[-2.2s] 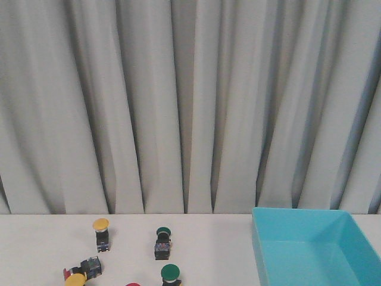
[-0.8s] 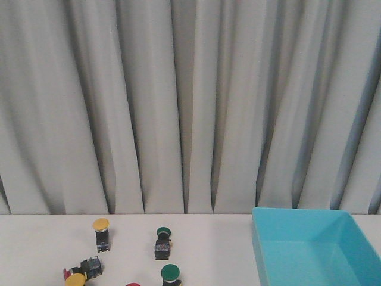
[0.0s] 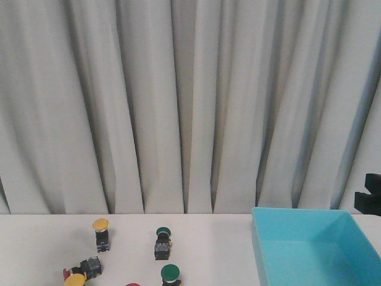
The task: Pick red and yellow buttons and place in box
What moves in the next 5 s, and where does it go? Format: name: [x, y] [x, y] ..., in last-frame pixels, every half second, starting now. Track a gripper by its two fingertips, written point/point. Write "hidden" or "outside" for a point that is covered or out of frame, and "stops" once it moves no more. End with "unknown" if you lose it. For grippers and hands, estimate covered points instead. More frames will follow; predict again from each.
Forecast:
red push button: [133, 285] [133, 285] [133, 285] [133, 285] [133, 285] [133, 285] [133, 285] hidden [155, 233] [224, 222] [263, 224]
robot's left gripper: outside outside/[20, 146] [101, 199]/[126, 209] [116, 264]/[141, 273] [119, 284]/outside outside outside outside [149, 224]/[163, 227] [225, 195]/[239, 189] [259, 213]/[275, 209]
robot's right gripper: [372, 184]/outside [358, 179]/outside [359, 203]/outside [359, 211]/outside [359, 214]/outside [359, 215]/outside [359, 216]/outside [359, 218]/outside [306, 231]/[336, 204] [257, 250]/[280, 210] [254, 253]/[275, 216]

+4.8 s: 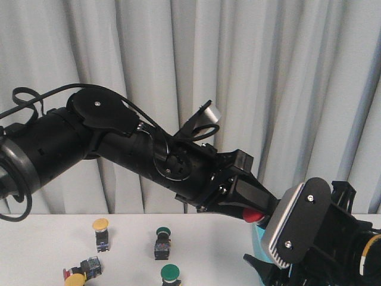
red push button: [263, 223] [263, 225] [263, 227] [262, 230] [273, 209] [292, 172] [314, 218] [335, 264] hidden hidden [330, 281]
robot's left gripper: [258, 212]/[274, 208] [259, 215]/[275, 211] [258, 216]/[275, 213] [253, 216]/[281, 218] [214, 148]/[239, 147] [112, 135]/[114, 136] [103, 166]/[103, 166] [97, 215]/[97, 215] [98, 215]/[98, 215] [83, 197]/[84, 198] [64, 185]/[88, 195]
robot's right gripper: [253, 255]/[275, 215] [259, 246]/[271, 223] [260, 246]/[272, 223] [262, 251]/[273, 228] [262, 251]/[274, 230] [287, 189]/[305, 176] [351, 224]/[370, 223] outside/[346, 285] outside [317, 238]/[341, 236] [281, 207]/[303, 198]

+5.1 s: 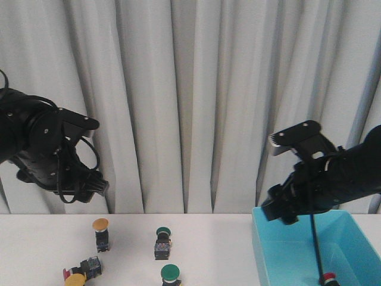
yellow push button: [76, 282] [76, 282] [76, 282] hidden hidden hidden [88, 261] [138, 213] [185, 188] [190, 193] [192, 193]
robot's left gripper: [55, 184]/[86, 195] [47, 237]/[78, 243] [60, 275]/[89, 281] outside outside outside [73, 277]/[88, 278] [139, 202]/[150, 198] [174, 195]/[183, 187] [187, 205]/[196, 196] [195, 205]/[205, 195]
robot's right gripper: [268, 209]/[290, 198] [236, 220]/[257, 202] [237, 221]/[258, 204] [237, 221]/[259, 204] [237, 222]/[259, 205] [237, 222]/[259, 205] [237, 222]/[259, 205] [220, 226]/[233, 198] [204, 226]/[213, 194] [203, 213]/[211, 181] [204, 210]/[210, 184]

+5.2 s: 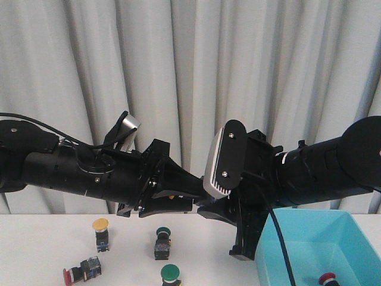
yellow push button: [193, 193] [197, 186] [202, 179] [217, 187] [250, 220] [283, 252] [289, 265] [288, 275] [288, 280] stops
robot's left gripper: [197, 202]/[206, 192] [196, 200]/[207, 188] [197, 194]/[213, 174] [142, 159]/[156, 147] [116, 170]/[132, 162] [107, 182]/[125, 179] [107, 183]/[125, 179] [106, 181]/[124, 178] [117, 119]/[118, 119] [84, 61]/[84, 61] [28, 69]/[29, 69]
robot's right gripper: [203, 209]/[208, 187] [202, 208]/[208, 186] [202, 208]/[208, 186] [238, 185]/[250, 171] [302, 205]/[317, 200] [292, 277]/[306, 273] [289, 281]/[307, 275] [298, 210]/[318, 204] [348, 118]/[376, 110] outside outside

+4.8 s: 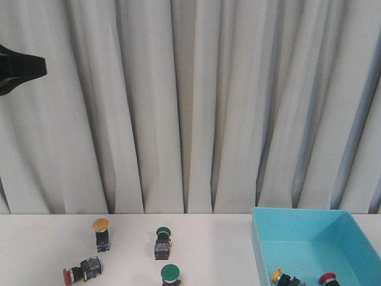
robot's left gripper: [42, 65]/[43, 65] [27, 70]/[28, 70] [28, 71]/[29, 70] outside outside outside outside stops

